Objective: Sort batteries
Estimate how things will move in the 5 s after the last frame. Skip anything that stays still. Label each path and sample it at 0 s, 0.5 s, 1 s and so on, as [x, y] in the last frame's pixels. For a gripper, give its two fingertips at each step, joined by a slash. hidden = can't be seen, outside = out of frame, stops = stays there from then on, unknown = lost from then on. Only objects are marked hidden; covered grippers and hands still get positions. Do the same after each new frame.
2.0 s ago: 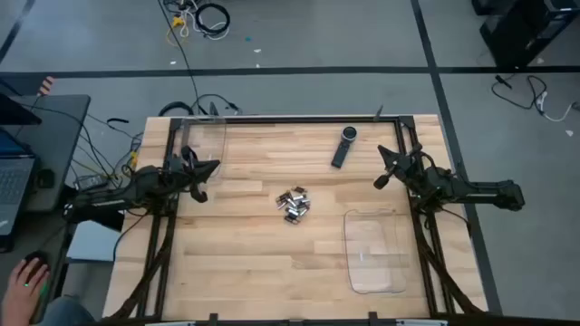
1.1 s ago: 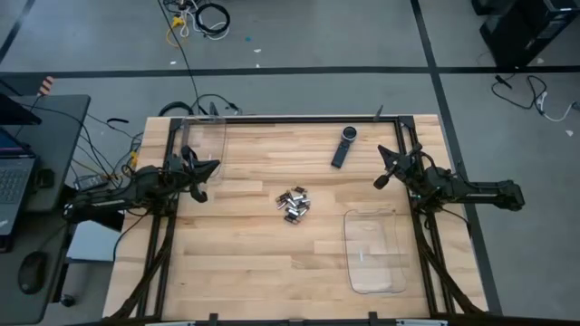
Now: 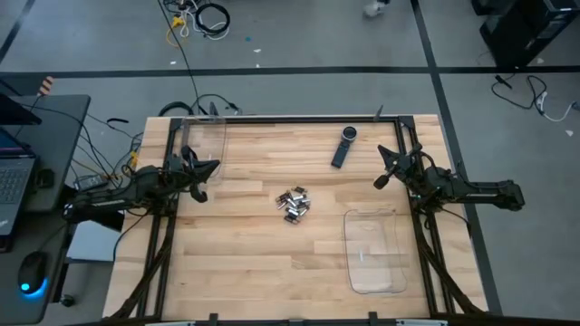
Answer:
robot's left gripper: [220, 162]/[220, 162] [215, 159]/[215, 159] [210, 160]/[210, 160] [235, 162]/[235, 162] [256, 167]/[256, 167] [270, 183]/[270, 183] [283, 192]/[283, 192] [282, 196]/[282, 198] [280, 193]/[280, 198] [280, 194]/[280, 200] [279, 193]/[279, 194]
robot's right gripper: [377, 147]/[378, 147] [377, 147]/[378, 147] [377, 147]/[377, 147] [388, 136]/[388, 136] [373, 131]/[373, 131] [371, 124]/[371, 124] [371, 124]/[371, 124] [371, 125]/[371, 125] [369, 128]/[369, 128] [365, 131]/[365, 131] [364, 131]/[364, 131]

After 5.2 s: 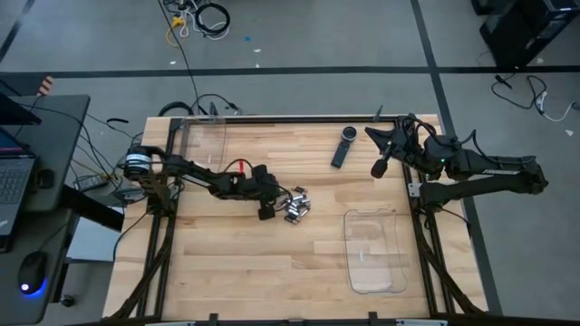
black and silver battery: [282, 197] [272, 175] hidden hidden hidden hidden hidden hidden [210, 173] stops
robot's left gripper: [278, 192]/[278, 192] [265, 175]/[265, 175] [218, 151]/[218, 152] [199, 153]/[199, 153] [196, 154]/[198, 155] [194, 153]/[200, 155] [237, 151]/[241, 155] [276, 181]/[277, 187] [283, 196]/[283, 201] stops
robot's right gripper: [364, 131]/[364, 131] [364, 131]/[364, 131] [364, 131]/[364, 131] [358, 134]/[358, 134] [354, 136]/[354, 136] stops

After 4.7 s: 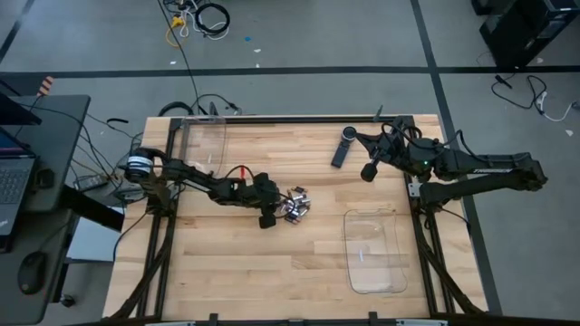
black and silver battery: [283, 205] [283, 205] [283, 205] [278, 195] [270, 179] [264, 167] hidden hidden hidden hidden [198, 166]
robot's left gripper: [280, 200]/[281, 205] [279, 199]/[280, 204] [278, 201]/[278, 201] [277, 198]/[277, 199] [273, 191]/[273, 191] [245, 153]/[245, 154] [199, 131]/[200, 131] [194, 150]/[194, 150] [191, 159]/[192, 159] [190, 159]/[193, 160] [200, 148]/[202, 150]

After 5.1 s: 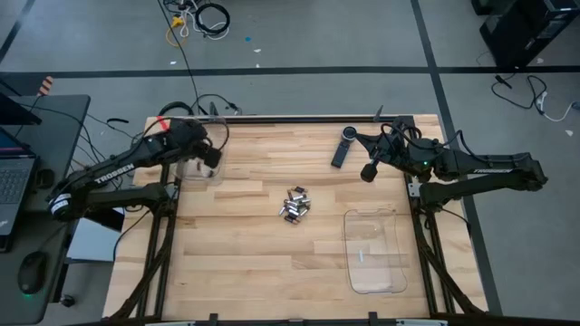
robot's left gripper: [207, 143]/[209, 145] [252, 149]/[253, 151] [283, 171]/[284, 174] [286, 185]/[286, 188] [291, 185]/[291, 188] [290, 188]/[290, 193] [290, 185]/[289, 191] [289, 187]/[288, 193] [290, 184]/[290, 191] [270, 173]/[271, 180] [258, 160]/[260, 167]
robot's right gripper: [354, 137]/[354, 137] [354, 137]/[354, 137] [354, 137]/[354, 137] [354, 137]/[354, 137] [354, 137]/[354, 137] [354, 138]/[354, 138] [354, 138]/[354, 138] [354, 138]/[354, 138] [346, 141]/[346, 141] [321, 148]/[321, 148] [300, 171]/[300, 171]

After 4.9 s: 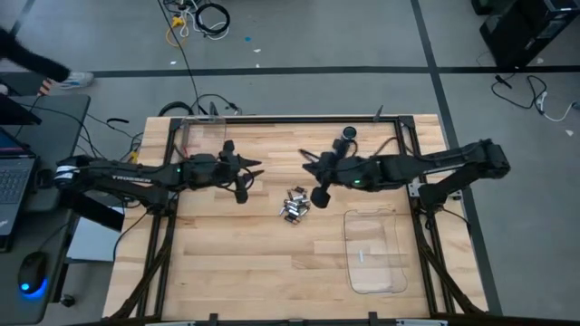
black and copper battery: [300, 196] hidden hidden hidden hidden hidden hidden hidden hidden hidden [285, 169]
robot's left gripper: [261, 162]/[263, 169] [250, 162]/[253, 168] [249, 162]/[252, 168] [248, 164]/[251, 170] [248, 164]/[251, 170] [250, 164]/[252, 170] [250, 164]/[253, 170] [250, 164]/[253, 170] [250, 164]/[253, 170] [250, 164]/[253, 170] [255, 173]/[257, 179]
robot's right gripper: [303, 168]/[303, 168] [291, 185]/[291, 185] [292, 188]/[292, 188] [305, 190]/[305, 189] [306, 190]/[307, 187] [305, 192]/[306, 187] [304, 193]/[306, 188] [304, 193]/[306, 189] [306, 189]/[306, 189] [305, 186]/[305, 186] [300, 179]/[301, 178]

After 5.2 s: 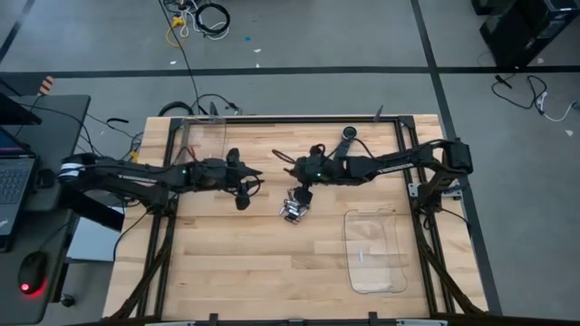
black and copper battery: [285, 169] [276, 181] [276, 181] [276, 181] hidden hidden hidden hidden hidden hidden hidden
robot's left gripper: [263, 174]/[265, 181] [277, 178]/[278, 184] [279, 179]/[279, 185] [279, 180]/[279, 181] [259, 173]/[259, 173] [222, 153]/[222, 153] [196, 153]/[196, 154] [200, 146]/[201, 146] [201, 145]/[202, 146] [201, 143]/[206, 146] [213, 131]/[217, 135]
robot's right gripper: [290, 174]/[290, 174] [280, 182]/[280, 182] [280, 182]/[280, 182] [280, 183]/[280, 181] [290, 172]/[292, 167] [291, 173]/[292, 168] [291, 173]/[292, 168] [290, 173]/[292, 168] [291, 173]/[292, 168] [291, 173]/[292, 168] [298, 178]/[299, 173]

